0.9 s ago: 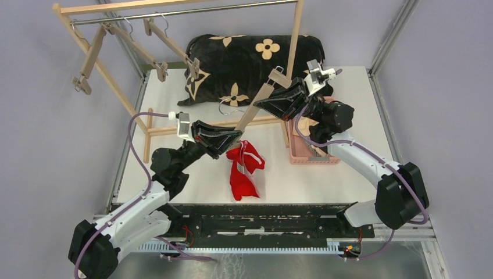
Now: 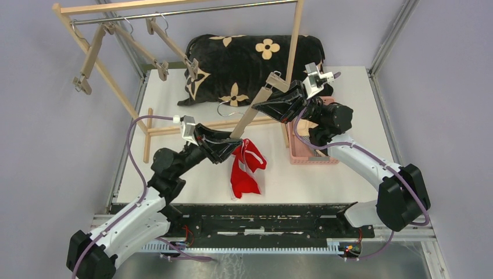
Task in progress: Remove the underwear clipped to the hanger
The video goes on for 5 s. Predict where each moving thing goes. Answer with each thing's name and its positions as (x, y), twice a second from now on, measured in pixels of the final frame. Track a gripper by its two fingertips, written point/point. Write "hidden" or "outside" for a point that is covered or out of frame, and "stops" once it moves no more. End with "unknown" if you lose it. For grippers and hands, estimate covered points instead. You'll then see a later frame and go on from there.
red underwear: (246, 169) (250, 176) (253, 178) (253, 178) (253, 178) (253, 178) (252, 179) (256, 166) (279, 138) (305, 115) (298, 121)
wooden clip hanger: (254, 108) (253, 110) (254, 109) (244, 101) (231, 94) (224, 102) (235, 97) (244, 72) (243, 51) (234, 46) (228, 40)
robot's left gripper: (238, 134)/(242, 140) (242, 143)/(243, 144) (241, 130)/(245, 137) (248, 134)/(248, 134) (225, 121)/(225, 121) (219, 128)/(219, 128) (229, 126)/(229, 126) (237, 103)/(237, 103) (230, 74)/(230, 74) (230, 75)/(230, 75) (225, 69)/(225, 69)
robot's right gripper: (254, 102)/(254, 100) (253, 102)/(253, 101) (254, 102)/(254, 100) (255, 102)/(255, 100) (263, 123)/(270, 117) (256, 165)/(265, 157) (256, 177)/(265, 170) (264, 166)/(264, 166) (292, 123)/(292, 123) (330, 97)/(330, 97) (311, 111)/(311, 111)

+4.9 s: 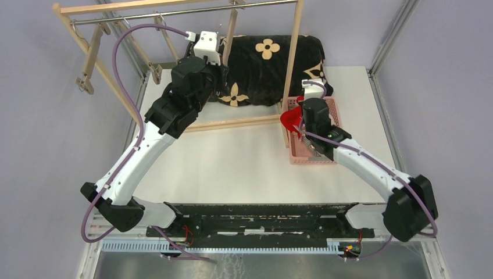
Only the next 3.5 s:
red underwear: (297, 119) (299, 127) (302, 128) stops
wooden clip hanger: (229, 40) (225, 39) (225, 36) (211, 30) (209, 33) stops
wooden clip hanger: (169, 42) (169, 42) (168, 41) (167, 40) (168, 41) (169, 42) (165, 43) (156, 44)
robot's left gripper: (226, 68)/(226, 68) (222, 66)/(222, 66) (223, 63)/(223, 63) (208, 49)/(208, 49) (209, 45)/(209, 45) (200, 57)/(225, 59) (174, 67)/(201, 68) (173, 103)/(197, 106)
robot's right gripper: (313, 106)/(313, 106) (311, 122)/(311, 122) (316, 126)/(319, 126) (323, 116)/(333, 118) (327, 118)/(337, 120) (327, 117)/(343, 121) (327, 116)/(351, 122) (337, 115)/(361, 123)

